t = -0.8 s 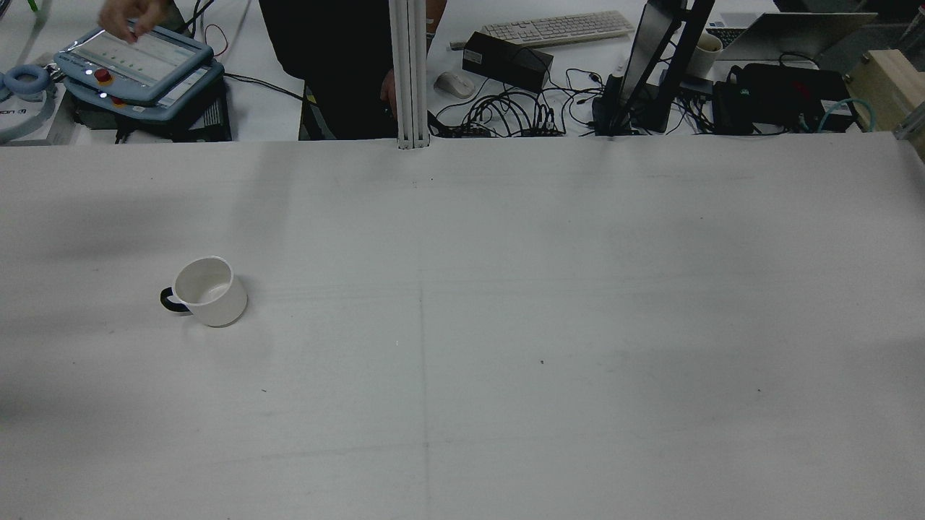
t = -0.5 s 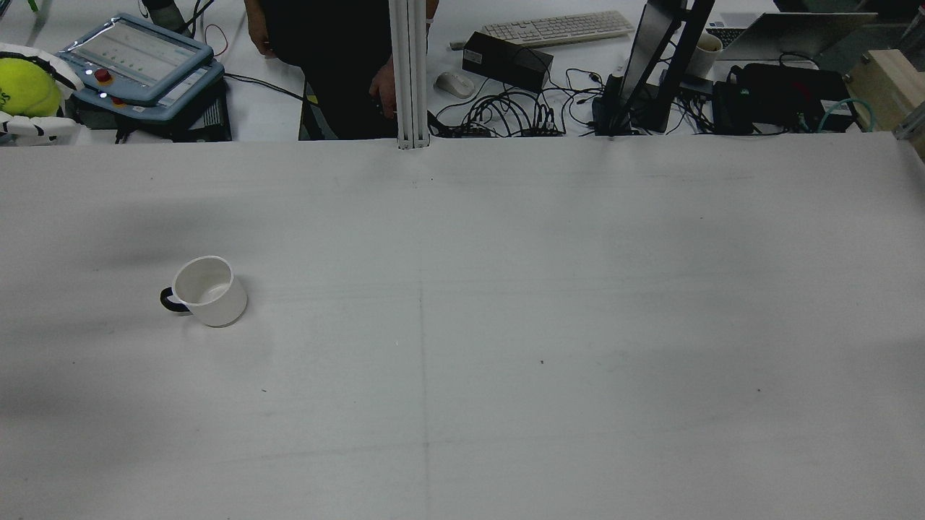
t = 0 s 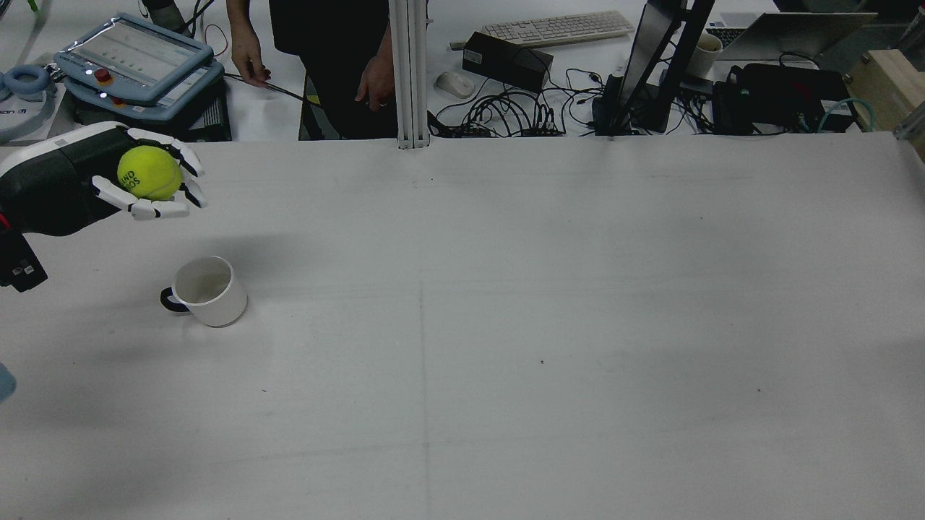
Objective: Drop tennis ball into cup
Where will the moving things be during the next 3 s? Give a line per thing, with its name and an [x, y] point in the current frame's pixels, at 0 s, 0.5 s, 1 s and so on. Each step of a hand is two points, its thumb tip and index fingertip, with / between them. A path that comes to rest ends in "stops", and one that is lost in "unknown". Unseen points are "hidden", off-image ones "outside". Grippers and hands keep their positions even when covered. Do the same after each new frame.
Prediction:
yellow tennis ball: [149, 173] [166, 194] [186, 248] [204, 285] [211, 288] stops
black and white robot hand: [186, 211]/[202, 173] [201, 230]/[217, 192] [194, 228]/[218, 159] [189, 227]/[218, 139] [189, 227]/[217, 143] outside outside
human hand on the left: [267, 77]/[262, 85] [292, 75]/[287, 87] [289, 76]/[284, 88] [287, 77]/[281, 89] [284, 80]/[280, 91] [283, 84]/[278, 94] [281, 89]/[277, 98]

